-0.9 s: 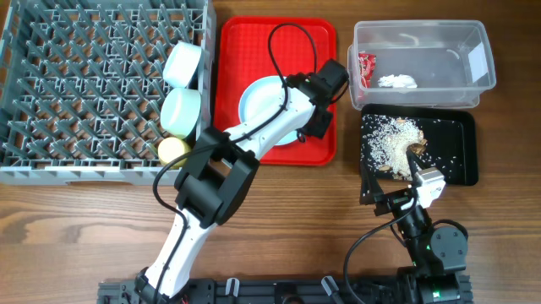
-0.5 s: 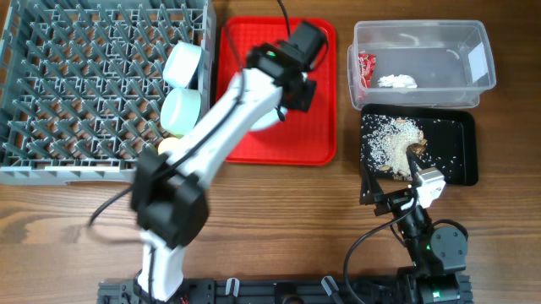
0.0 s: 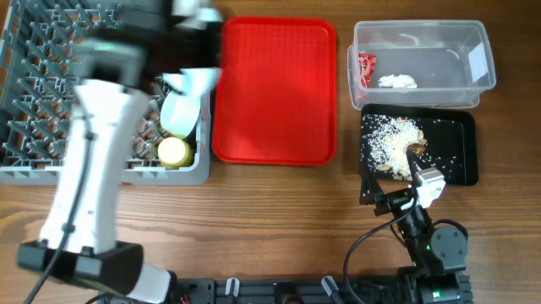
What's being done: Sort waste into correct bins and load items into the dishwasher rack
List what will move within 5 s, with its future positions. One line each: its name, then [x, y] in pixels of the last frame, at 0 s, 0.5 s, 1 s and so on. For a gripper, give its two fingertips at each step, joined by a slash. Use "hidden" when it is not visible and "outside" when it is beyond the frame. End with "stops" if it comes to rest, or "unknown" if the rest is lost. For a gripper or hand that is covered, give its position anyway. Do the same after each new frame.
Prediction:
light blue plate: [188, 61] [140, 71] [140, 77] [140, 82] [140, 88] [137, 92] [144, 96] stops
robot's left gripper: [210, 42]/[210, 42] [150, 63]/[150, 63] [158, 64]/[158, 64] [156, 65]/[156, 65] [139, 65]/[157, 65] [125, 51]/[158, 52] [132, 76]/[180, 85] [80, 155]/[149, 166] [73, 199]/[147, 214] [125, 133]/[180, 142] [116, 147]/[177, 164]

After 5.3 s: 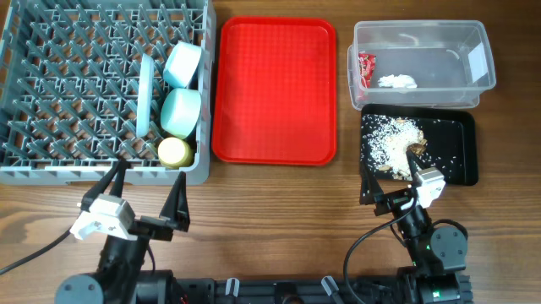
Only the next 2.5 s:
robot's left gripper: [120, 158]/[176, 170] [142, 151]/[187, 158] [153, 155]/[195, 160] [157, 160]/[198, 164] stops

